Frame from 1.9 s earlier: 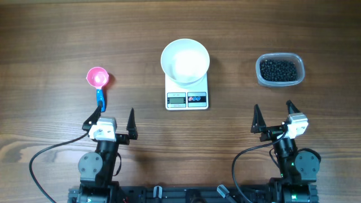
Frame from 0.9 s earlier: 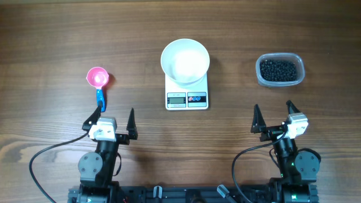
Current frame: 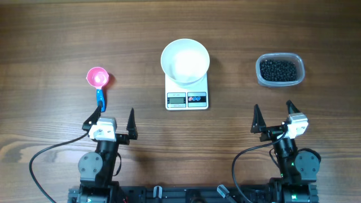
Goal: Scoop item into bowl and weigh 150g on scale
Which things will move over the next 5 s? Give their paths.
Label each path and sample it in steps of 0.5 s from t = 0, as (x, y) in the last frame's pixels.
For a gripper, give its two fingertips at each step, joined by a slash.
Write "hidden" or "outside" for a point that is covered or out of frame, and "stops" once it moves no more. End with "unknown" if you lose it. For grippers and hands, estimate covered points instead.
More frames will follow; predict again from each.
left gripper: (100, 105)/(133, 108) (100, 105)/(133, 108) (100, 105)/(133, 108) (100, 105)/(133, 108) (100, 105)/(133, 108) (100, 105)/(133, 108) (100, 105)/(133, 108) (100, 105)/(133, 108) (100, 105)/(133, 108) (103, 104)/(135, 107) (111, 83)/(138, 85)

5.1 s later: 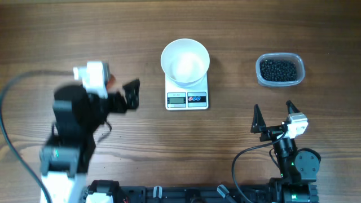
pink scoop with blue handle: (98, 87) (98, 87) (98, 87) (98, 87) (98, 87) (99, 86) (118, 79) (147, 68) (159, 62) (158, 66) (160, 74)
left gripper: (113, 78)/(139, 80) (102, 77)/(118, 79) (92, 76)/(98, 78) (88, 76)/(90, 78) (91, 75)/(93, 78) (94, 75)/(95, 80) (111, 71)/(111, 75) (139, 63)/(137, 67) (148, 60)/(146, 64) (147, 66)/(145, 70) (149, 73)/(146, 77)
right gripper: (256, 104)/(289, 100) (256, 104)/(289, 100) (256, 104)/(289, 100) (256, 104)/(289, 100) (256, 104)/(289, 100) (256, 104)/(289, 100) (256, 104)/(289, 100) (256, 104)/(289, 100) (252, 106)/(276, 103) (245, 99)/(259, 94) (234, 77)/(238, 74)

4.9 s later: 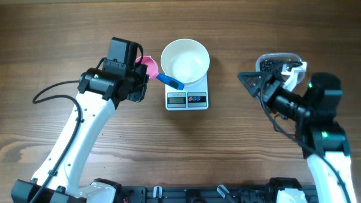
pink scoop with blue handle: (157, 72) (170, 79) (179, 81) (184, 82) (186, 82) (203, 72) (233, 70) (258, 77) (266, 84) (261, 88) (261, 88)
left gripper: (146, 72)/(144, 76) (159, 78)/(156, 82) (168, 82)/(166, 86) (174, 84)/(172, 88) (176, 84)/(172, 89) (187, 72)/(170, 101) (184, 64)/(193, 79) (182, 78)/(184, 98) (176, 90)/(172, 107) (174, 96)/(173, 100) (192, 98)/(191, 101)
right gripper: (239, 76)/(243, 73) (218, 80)/(221, 76) (204, 82)/(206, 78) (195, 84)/(197, 80) (195, 85)/(196, 82) (211, 75)/(212, 72) (242, 76)/(244, 73) (263, 83)/(265, 79) (268, 89)/(270, 85) (264, 92)/(266, 89) (264, 92)/(265, 89)

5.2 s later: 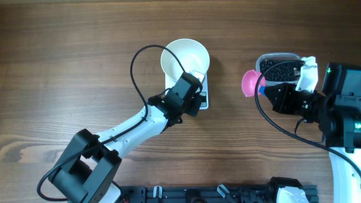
left gripper: (198, 99)/(197, 101) (197, 98)/(196, 101) (197, 98)/(196, 100) (197, 98)/(196, 100) (197, 98)/(196, 101) (197, 99)/(196, 101) (179, 99)/(178, 103) (154, 103)/(153, 109) (151, 101)/(148, 109) (156, 97)/(152, 106) (147, 99)/(150, 111)

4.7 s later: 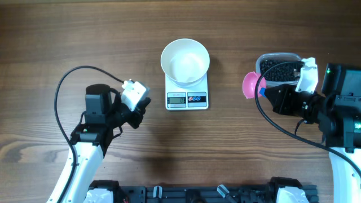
pink scoop with blue handle: (262, 90) (262, 89) (262, 89) (262, 89) (263, 89) (263, 87) (263, 88) (263, 88) (263, 87) (268, 85) (279, 85)
left gripper: (149, 99)/(144, 111) (145, 100)/(156, 111) (143, 98)/(160, 110) (147, 104)/(164, 115) (148, 117)/(165, 129) (150, 112)/(168, 121) (151, 109)/(170, 118) stops
right gripper: (265, 93)/(266, 90) (265, 93)/(266, 89) (265, 92)/(266, 89) (265, 92)/(266, 89) (265, 92)/(267, 89) (265, 91)/(267, 87) (265, 91)/(267, 88) (265, 91)/(267, 88) (265, 91)/(267, 87) (270, 89)/(271, 85) (278, 87)/(280, 83)

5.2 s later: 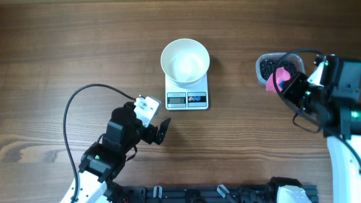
pink scoop with blue handle: (283, 85) (296, 76) (309, 67) (309, 65) (305, 64) (302, 64) stops
left gripper: (152, 109)/(170, 118) (151, 109)/(170, 118) (151, 110)/(170, 119) (151, 110)/(170, 119) (151, 110)/(170, 119) (151, 110)/(170, 119) (151, 110)/(170, 119) (152, 109)/(170, 118) (152, 109)/(170, 118) (125, 70)/(146, 83) (137, 70)/(153, 91)
right gripper: (282, 86)/(284, 83) (294, 77)/(296, 74) (306, 68)/(307, 64) (306, 66)/(307, 63) (303, 66)/(304, 63) stops

